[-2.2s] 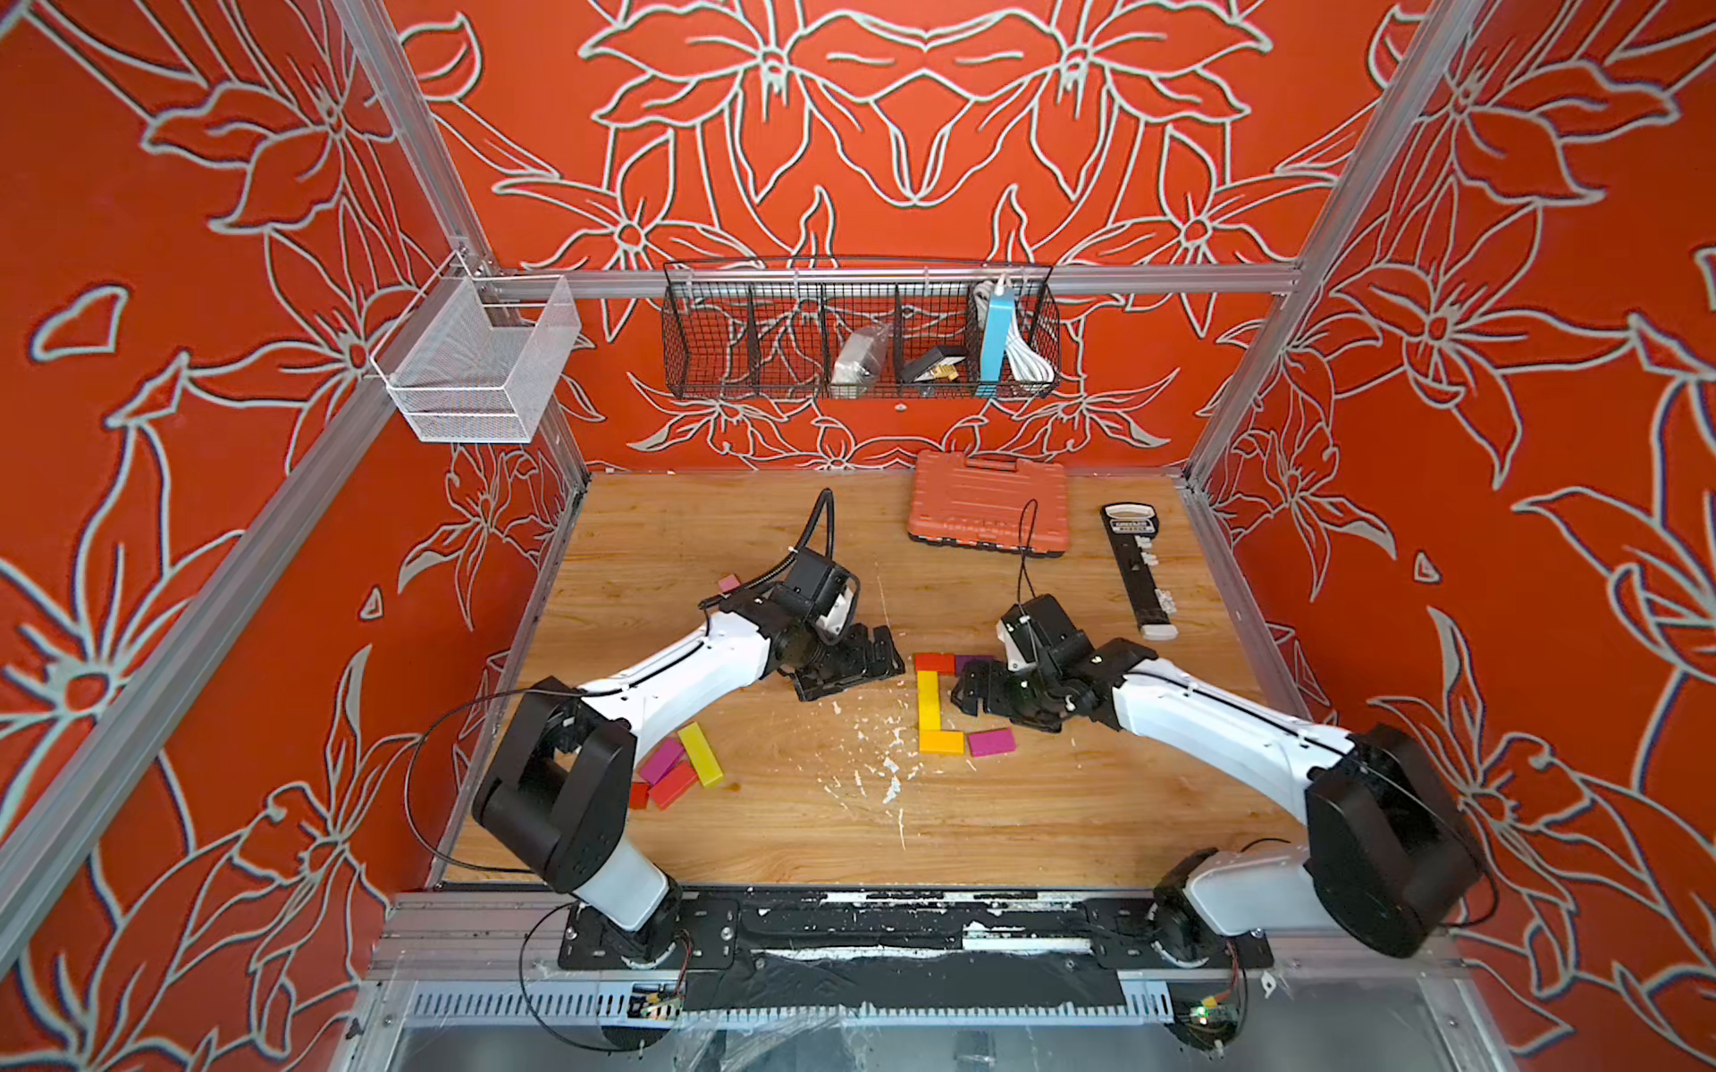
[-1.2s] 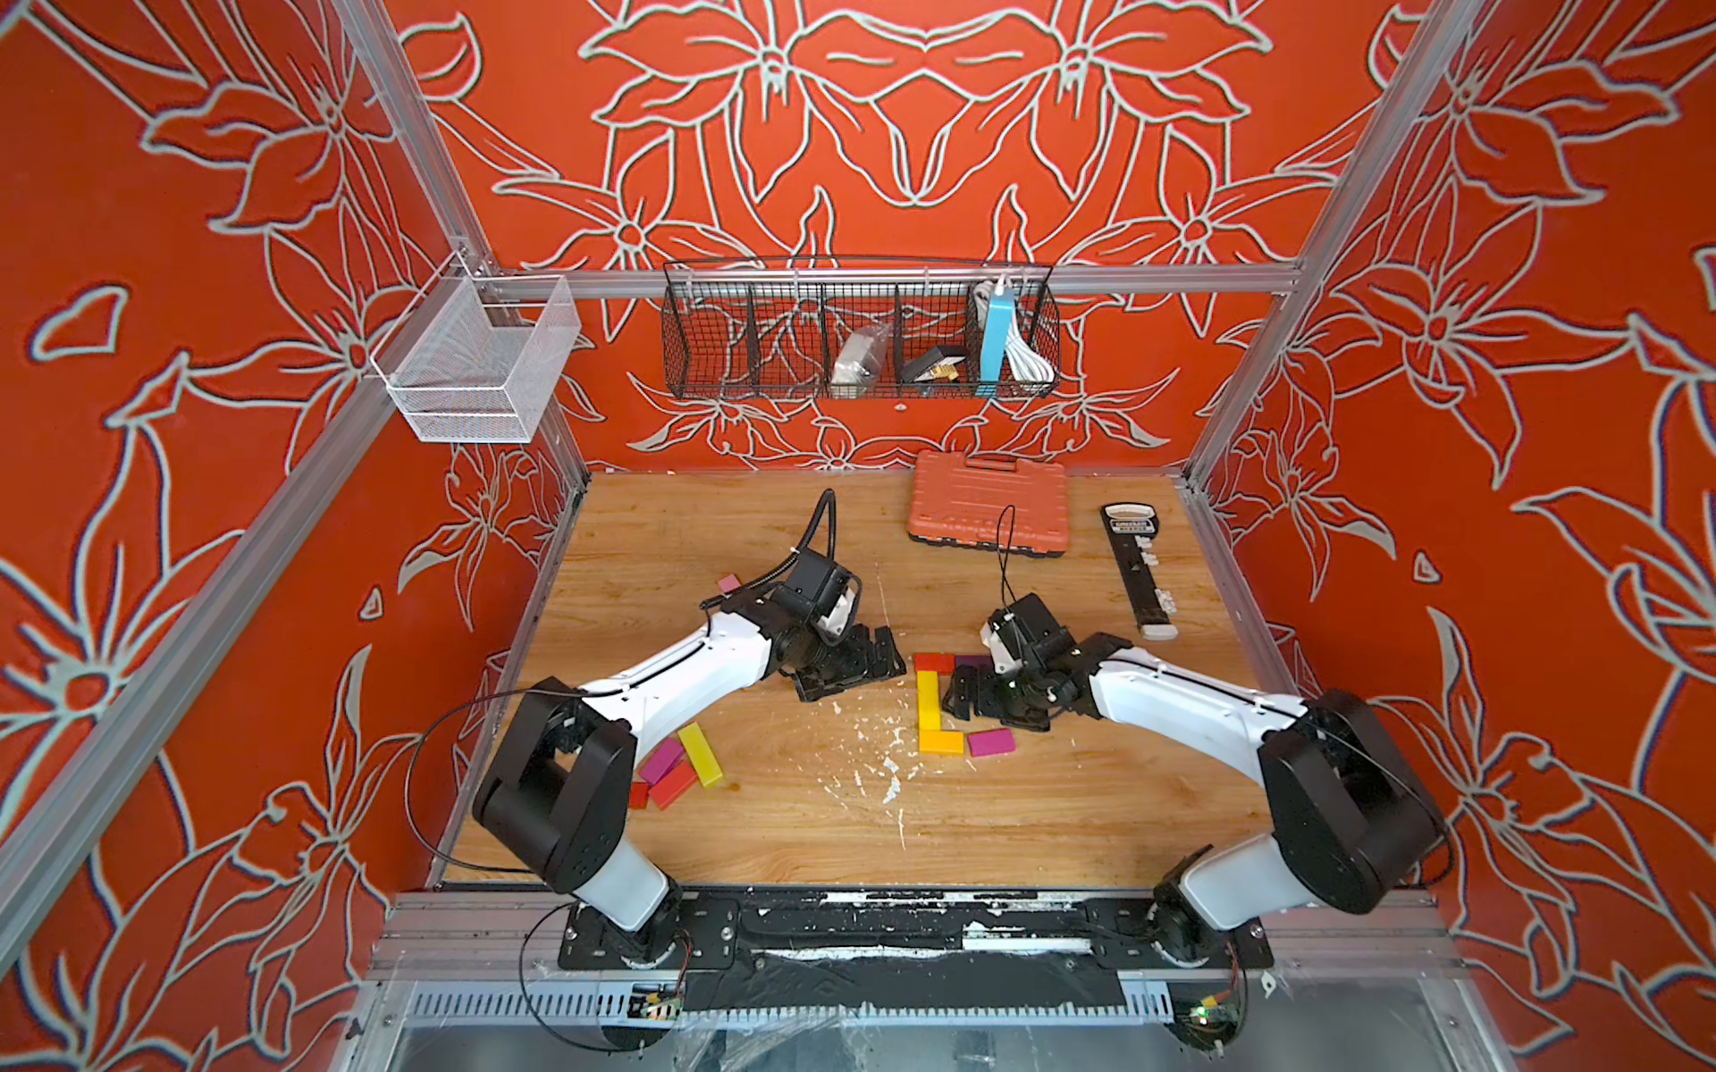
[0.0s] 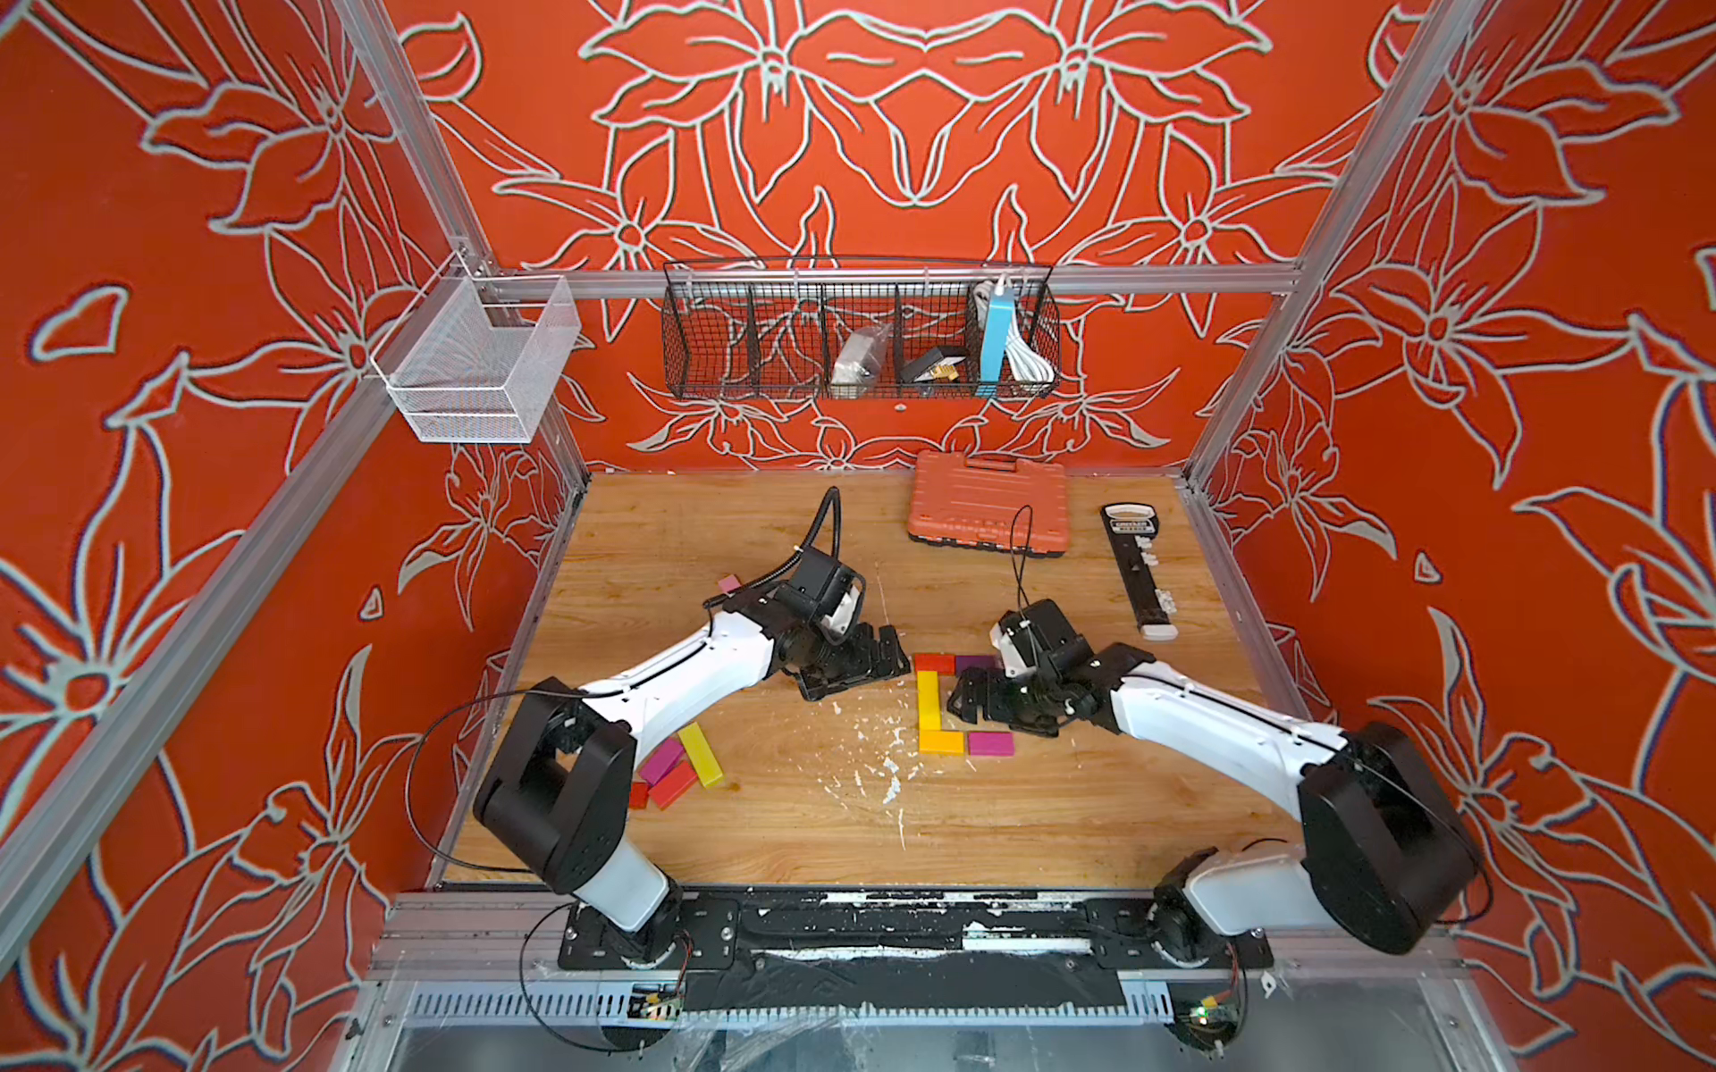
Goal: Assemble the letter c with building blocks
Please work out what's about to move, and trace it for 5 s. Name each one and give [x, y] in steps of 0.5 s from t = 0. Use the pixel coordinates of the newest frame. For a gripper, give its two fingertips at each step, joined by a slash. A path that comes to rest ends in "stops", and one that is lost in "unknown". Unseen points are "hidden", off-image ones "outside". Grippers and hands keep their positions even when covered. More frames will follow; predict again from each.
robot's left gripper: [852, 685]/[909, 669] [854, 687]/[912, 671] [855, 688]/[913, 672] [856, 689]/[914, 673] [856, 689]/[914, 673] [856, 689]/[914, 673] [855, 689]/[914, 673] [848, 688]/[908, 673] [738, 650]/[796, 619] [716, 611]/[768, 580] [719, 597]/[760, 574]
robot's right gripper: [949, 707]/[1003, 717] [964, 729]/[1021, 741] [961, 731]/[1015, 743] [956, 730]/[1010, 742] [955, 730]/[1008, 742] [955, 730]/[1007, 742] [954, 730]/[1006, 742] [957, 726]/[1011, 738] [956, 693]/[1012, 702] [954, 682]/[1011, 687] [950, 673]/[1009, 677]

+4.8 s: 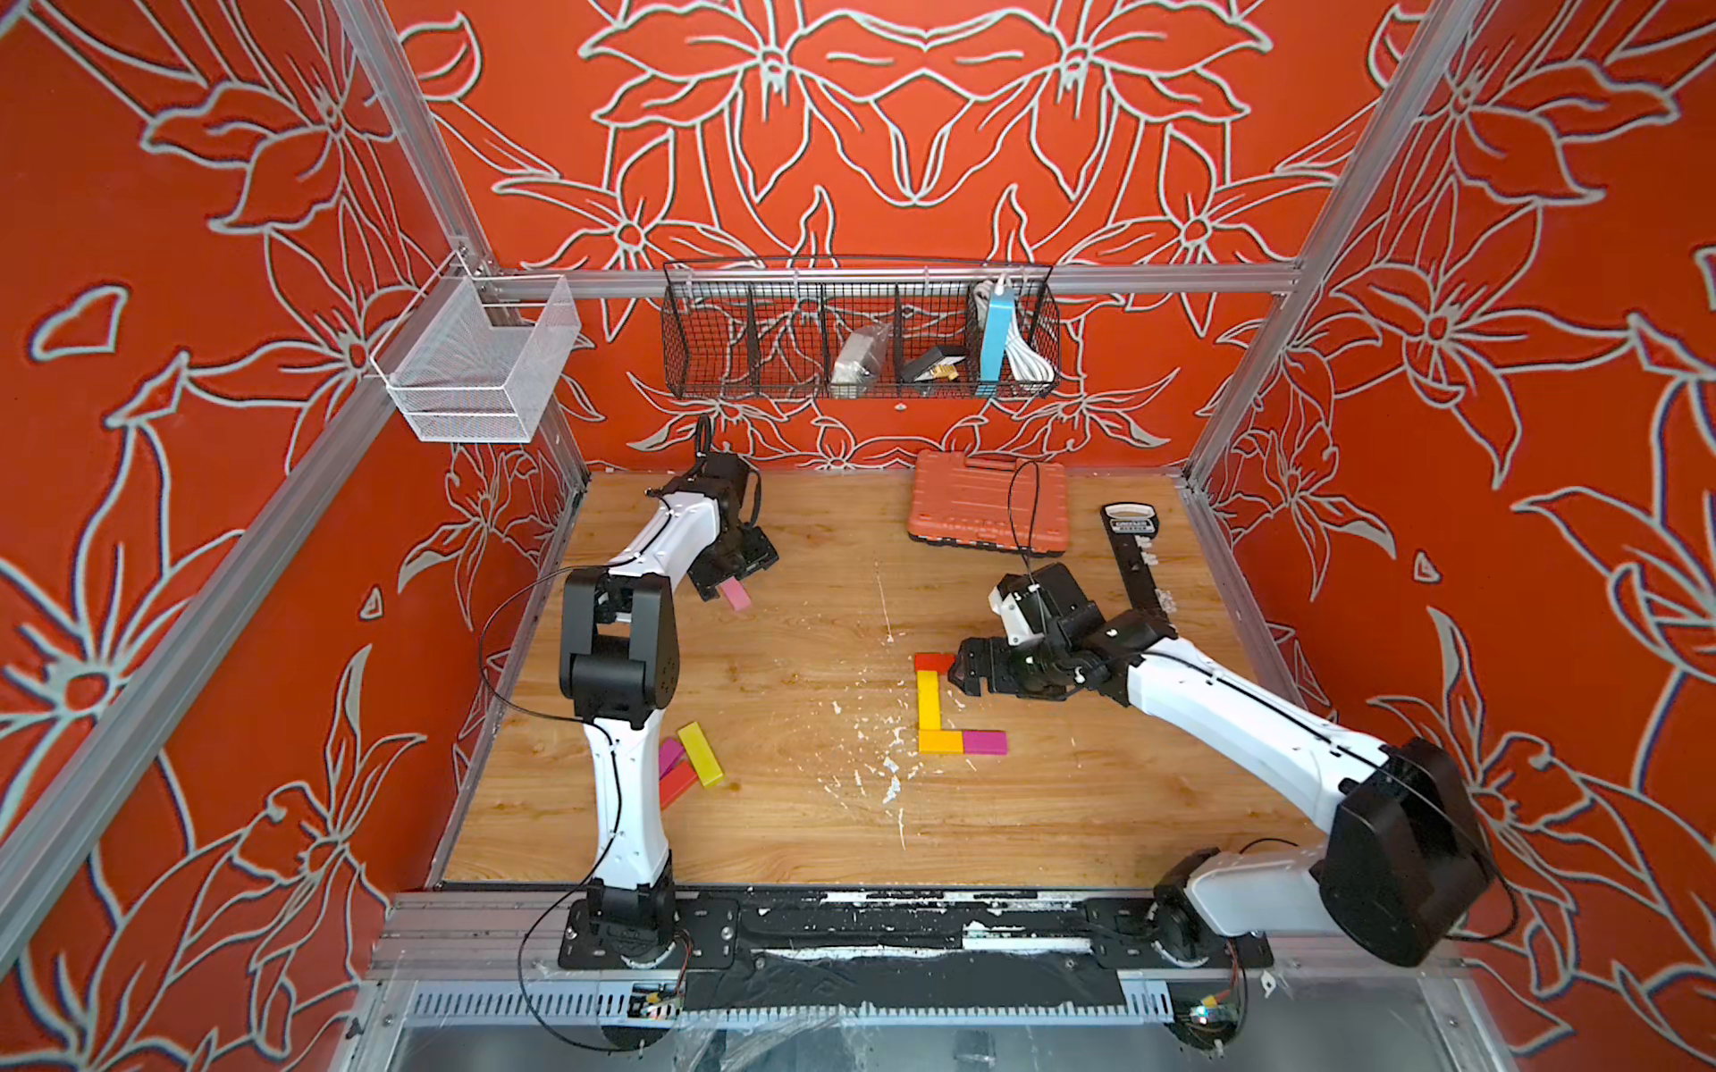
pink block: [735, 592] [735, 592] [732, 595] [739, 624] [819, 683] [839, 699] stops
robot's left gripper: [719, 592]/[763, 567] [720, 605]/[755, 586] [725, 602]/[743, 594] [729, 633]/[746, 623] [816, 674]/[832, 658] [824, 669]/[849, 640] [760, 648]/[818, 619] [719, 662]/[771, 624] stops
robot's right gripper: [951, 676]/[1009, 680] [949, 677]/[1008, 682] [951, 673]/[1010, 678] [951, 674]/[1009, 680] [954, 683]/[1008, 690] [959, 691]/[1012, 694] [916, 714]/[964, 705] [850, 722]/[899, 695] [848, 732]/[893, 694] [844, 723]/[888, 684] [856, 712]/[901, 674]

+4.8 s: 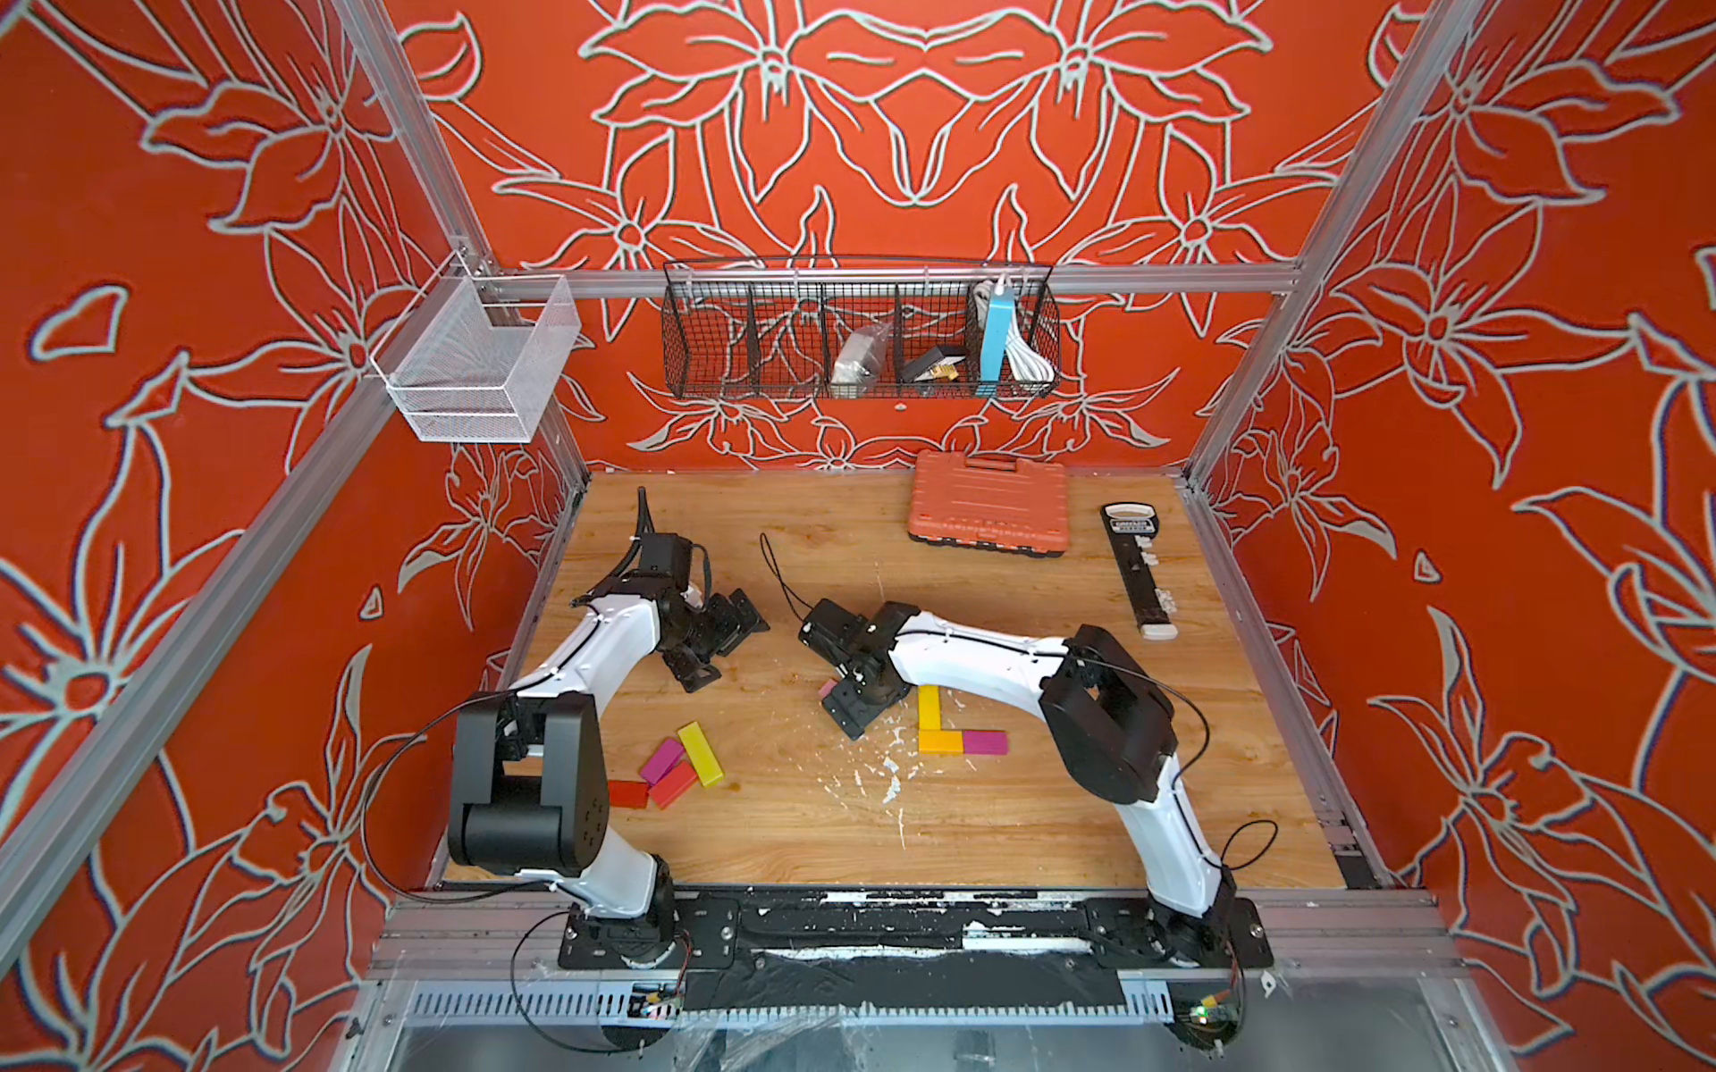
robot's left gripper: [722, 672]/[767, 627] [725, 675]/[769, 630] [725, 675]/[769, 630] [713, 688]/[757, 639] [669, 768]/[711, 704] [651, 786]/[693, 720] [654, 817]/[692, 751] [661, 821]/[693, 764] [662, 824]/[692, 771] [659, 818]/[692, 765] [660, 807]/[692, 759]

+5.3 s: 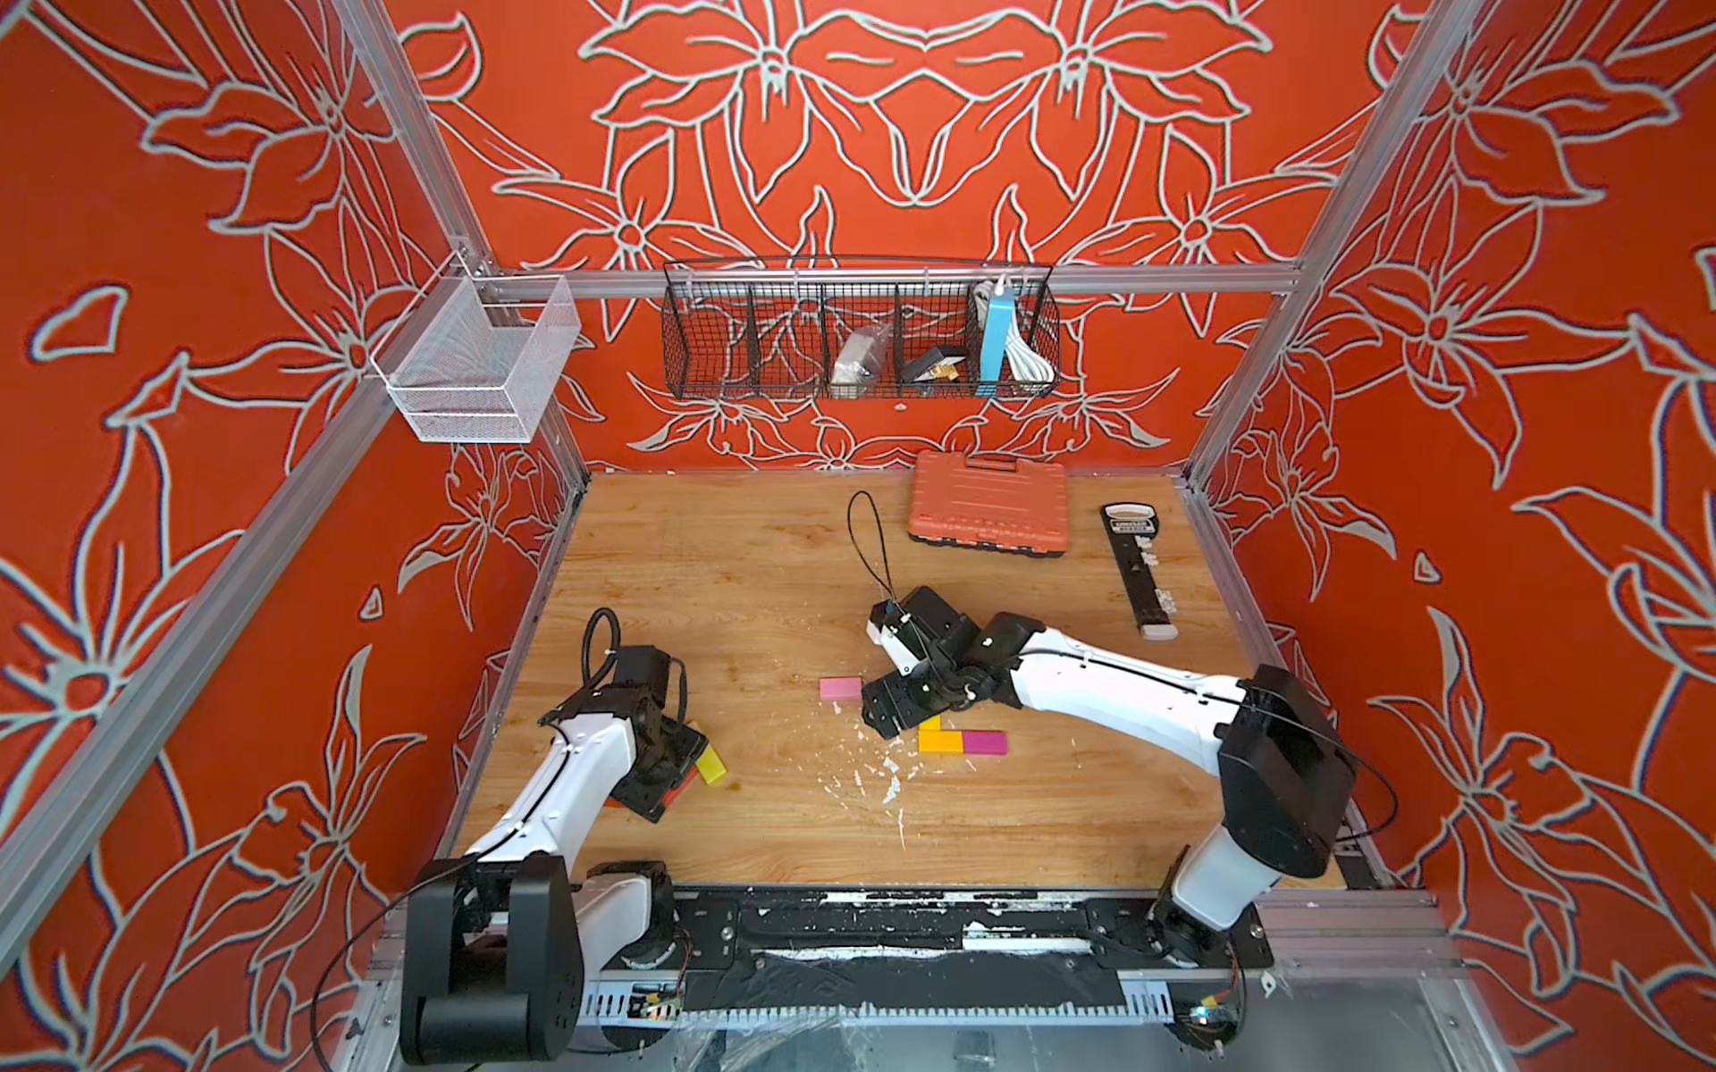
red block: [673, 788] hidden hidden hidden hidden hidden hidden [778, 678] stops
robot's left gripper: [662, 807]/[692, 762] [660, 829]/[690, 783] [661, 827]/[690, 784] [663, 811]/[690, 771] [696, 719]/[726, 688] [747, 695]/[782, 679] [762, 691]/[801, 680] [756, 693]/[811, 676] [763, 646]/[818, 620] [785, 649]/[839, 625] [791, 662]/[845, 639]

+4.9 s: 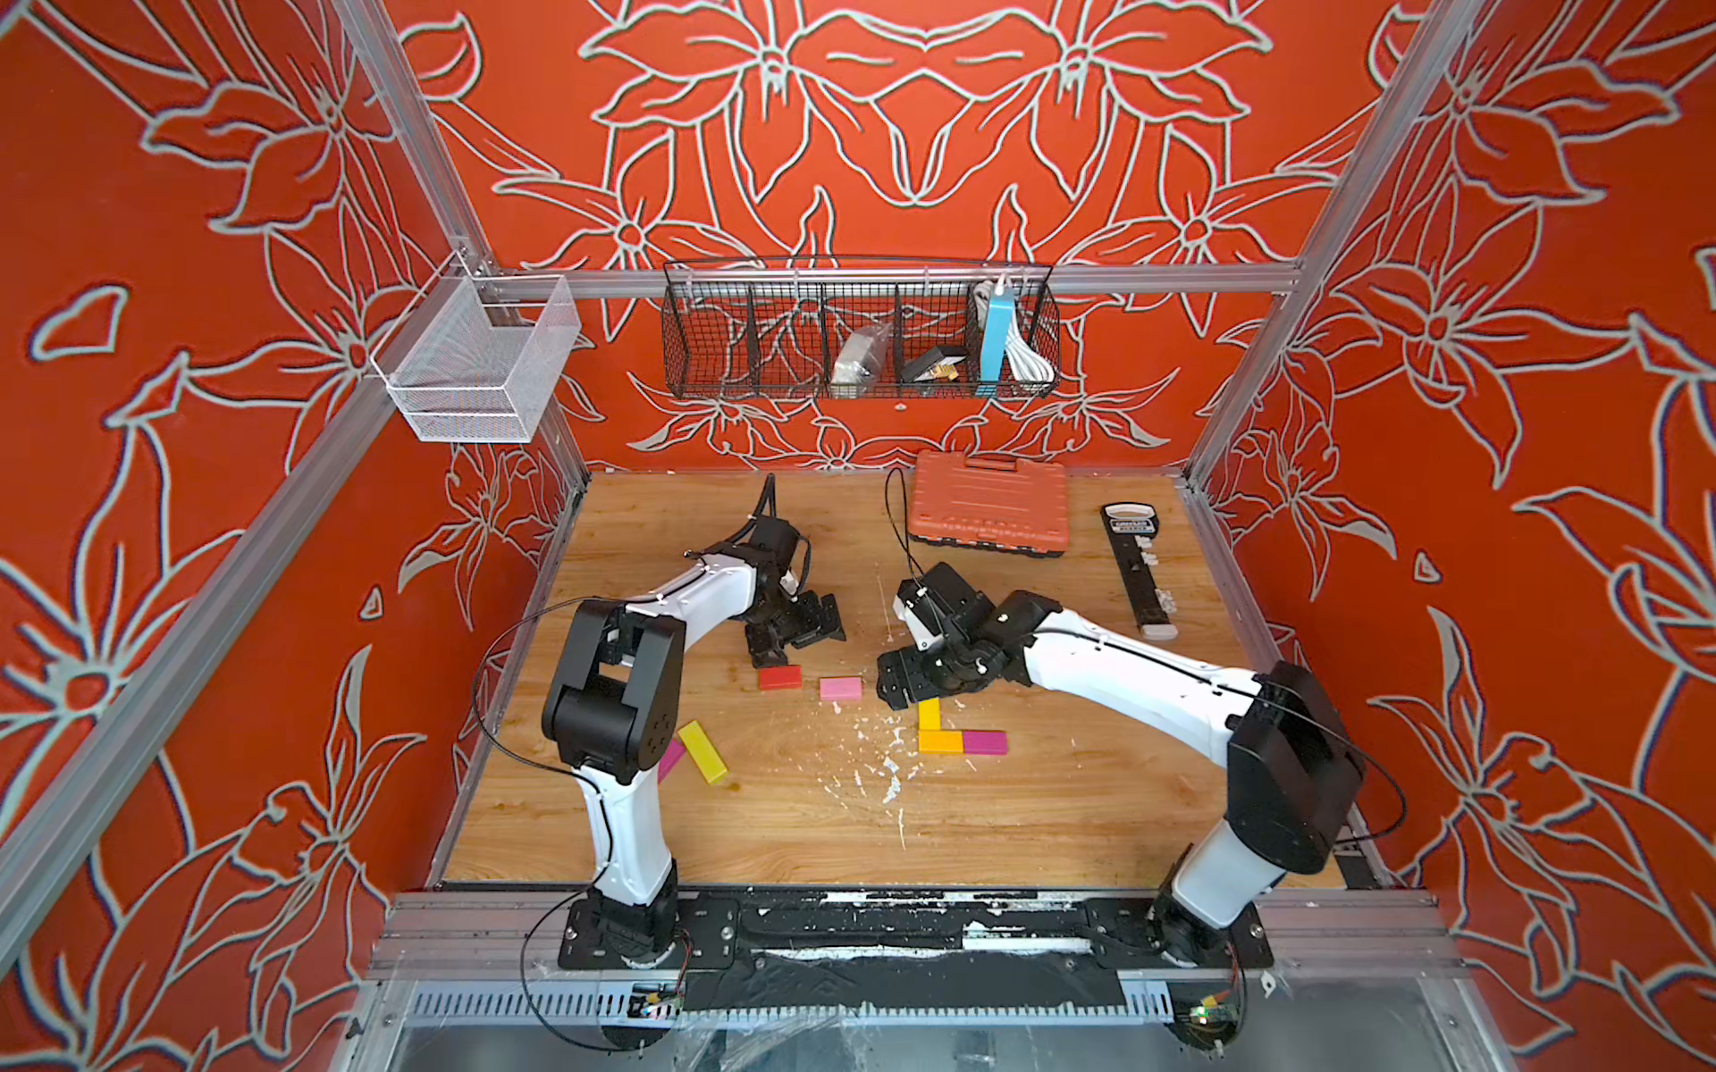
red block: [778, 678] [778, 685] [778, 686] [778, 686] [782, 686] [788, 686] [794, 686] [799, 686] stops
robot's left gripper: [791, 661]/[845, 638] [794, 670]/[849, 647] [755, 672]/[808, 640] [751, 686]/[803, 652] [758, 680]/[808, 647] [772, 680]/[824, 648] [769, 687]/[820, 654] [780, 690]/[830, 656] stops

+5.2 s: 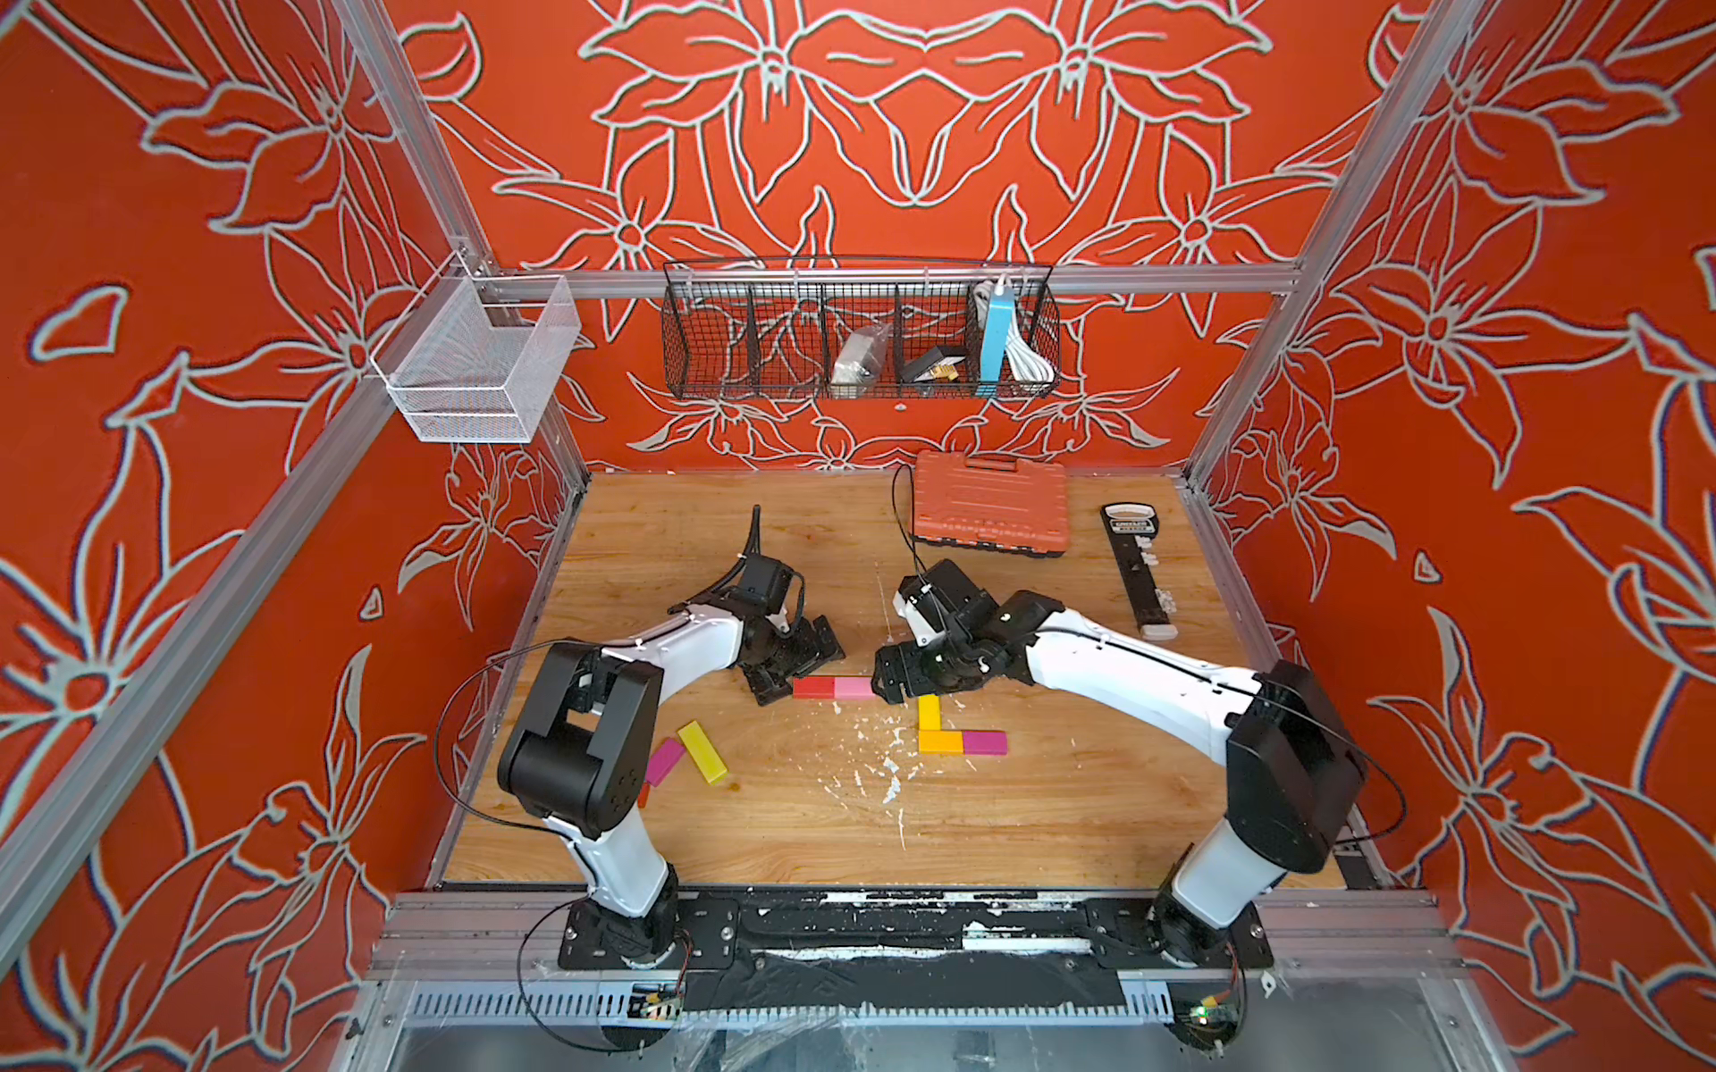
long yellow block: [703, 753] [703, 753] [703, 753] [703, 753] [711, 752] [736, 751] [761, 749] [782, 750] [790, 745] stops
robot's left gripper: [794, 690]/[844, 656] [789, 690]/[840, 657] [706, 736]/[766, 695] [681, 783]/[731, 744] [690, 770]/[729, 741] [707, 764]/[722, 753] [752, 736]/[769, 729] [782, 765]/[800, 764] [788, 758]/[806, 758] [792, 748]/[810, 748] [776, 748]/[827, 747]
robot's right gripper: [873, 686]/[928, 677] [876, 692]/[930, 683] [894, 702]/[948, 691] [907, 696]/[961, 685] [917, 690]/[971, 679] [918, 691]/[973, 680] [916, 694]/[970, 686] stops

